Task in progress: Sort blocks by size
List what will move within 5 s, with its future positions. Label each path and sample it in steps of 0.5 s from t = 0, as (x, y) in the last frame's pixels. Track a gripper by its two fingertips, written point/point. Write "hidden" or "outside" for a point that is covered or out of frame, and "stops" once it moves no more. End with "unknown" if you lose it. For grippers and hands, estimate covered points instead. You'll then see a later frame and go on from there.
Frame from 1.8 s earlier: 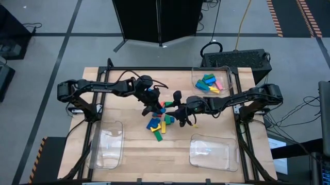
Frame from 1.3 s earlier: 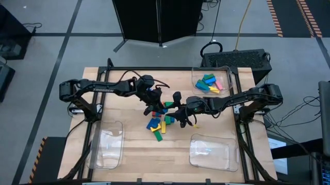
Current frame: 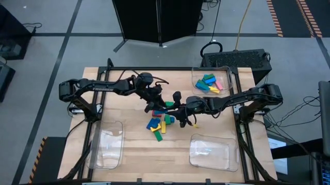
long blue block: (161, 112) (166, 101) (187, 86) hidden hidden hidden hidden hidden hidden hidden hidden
robot's left gripper: (167, 107)/(165, 111) (162, 96)/(161, 103) (151, 92)/(151, 101) (145, 96)/(147, 104) (143, 100)/(144, 107) (143, 101)/(145, 108) (147, 108)/(146, 116) (147, 116)/(148, 124) (149, 116)/(153, 122) (150, 119)/(154, 126) (148, 120)/(150, 124)
robot's right gripper: (165, 112)/(165, 110) (171, 102)/(171, 100) (190, 88)/(190, 86) (205, 81)/(206, 80) (209, 80)/(211, 78) (210, 79)/(213, 76) (198, 87)/(200, 83) (193, 91)/(195, 87) stops

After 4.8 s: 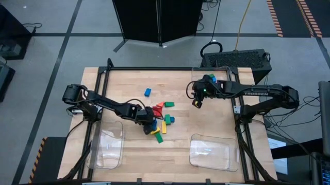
flat dark blue block: (151, 124) hidden hidden hidden (167, 110) (167, 108) (168, 106) (169, 108) (170, 106) (171, 103) (178, 98)
robot's left gripper: (148, 120)/(151, 125) (147, 120)/(148, 122) (151, 115)/(151, 117) (158, 110)/(158, 111) (168, 109)/(168, 111) (169, 106)/(169, 108) (168, 106)/(169, 108) (169, 107)/(169, 109) (170, 107)/(170, 108) (167, 105)/(167, 108) (158, 101)/(159, 105)
robot's right gripper: (191, 93)/(193, 89) (191, 93)/(193, 90) (190, 95)/(192, 92) (186, 99)/(187, 95) (177, 107)/(177, 102) (172, 111)/(172, 105) (171, 109)/(172, 103) (171, 109)/(171, 103) (172, 108)/(172, 105) (172, 107)/(172, 106) (180, 99)/(180, 98)

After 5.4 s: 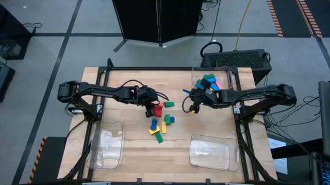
flat dark blue block: (188, 92) (198, 84) (199, 83) (201, 83) (202, 82) hidden hidden hidden hidden hidden hidden
robot's left gripper: (154, 100)/(156, 104) (147, 103)/(148, 107) (145, 106)/(146, 110) (145, 104)/(146, 108) (145, 103)/(146, 107) (147, 102)/(148, 106) (152, 102)/(152, 106) (159, 100)/(161, 110) (161, 100)/(163, 110) (162, 102)/(163, 108) (162, 103)/(162, 107)
robot's right gripper: (190, 93)/(191, 92) (200, 85)/(201, 84) (206, 80)/(207, 79) (205, 78)/(206, 77) (205, 77)/(207, 75) (202, 78)/(205, 75) (194, 82)/(196, 79) (186, 86)/(188, 83) stops

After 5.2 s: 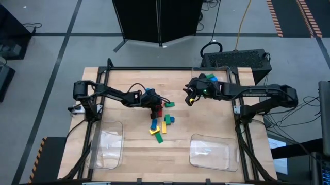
orange-red triangular block: (160, 105) (160, 104) (161, 105) (163, 107) (166, 110) (168, 111) (168, 111) (169, 110) (170, 110) (175, 110) (183, 117)
robot's left gripper: (162, 103)/(162, 107) (163, 103)/(164, 107) (164, 105)/(164, 110) (167, 109)/(167, 114) (167, 111)/(166, 115) (168, 110)/(167, 114) (168, 110)/(167, 114) (170, 108)/(168, 112) (169, 109)/(168, 112) (170, 108)/(169, 113) (167, 108)/(166, 114)
robot's right gripper: (183, 89)/(185, 86) (177, 98)/(179, 95) (178, 99)/(180, 96) (175, 109)/(176, 105) (175, 119)/(175, 115) (172, 118)/(171, 106) (170, 117)/(169, 106) (170, 116)/(168, 106) (169, 114)/(168, 107) (171, 113)/(170, 109) (186, 114)/(186, 109)

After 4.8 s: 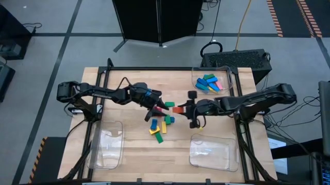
orange-red triangular block: (178, 110) (190, 128) (202, 145) (205, 155) (203, 153) hidden (208, 143) stops
clear plastic bin: (213, 153) (213, 153) (213, 153) (213, 153) (216, 150) (219, 149) stops
robot's left gripper: (169, 110)/(167, 116) (166, 104)/(165, 111) (166, 105)/(165, 111) (165, 105)/(165, 111) (165, 105)/(165, 111) (165, 104)/(165, 110) (165, 105)/(165, 111) (163, 107)/(162, 113) (159, 107)/(158, 114) (158, 106)/(157, 112) (157, 104)/(157, 110)
robot's right gripper: (178, 111)/(178, 107) (194, 128)/(194, 123) (202, 149)/(202, 145) (205, 158)/(205, 154) (205, 159)/(207, 151) (212, 156)/(214, 149) (210, 149)/(211, 142) (187, 118)/(189, 112) (174, 117)/(175, 108) (172, 122)/(172, 113) (172, 122)/(172, 114)

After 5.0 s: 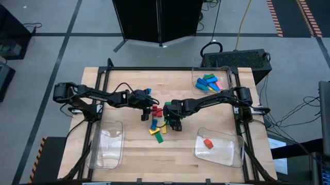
small blue cube: hidden hidden (177, 122) (184, 120) (193, 123) (202, 135) (205, 147) (207, 154) hidden hidden (212, 150)
robot's right gripper: (172, 122)/(172, 114) (173, 123)/(173, 119) (182, 122)/(182, 118) (188, 122)/(188, 118) (200, 125)/(201, 121) (209, 141)/(211, 136) (211, 152)/(213, 147) (214, 156)/(215, 152) (215, 155)/(217, 151) (217, 158)/(221, 150) (208, 144)/(213, 136)

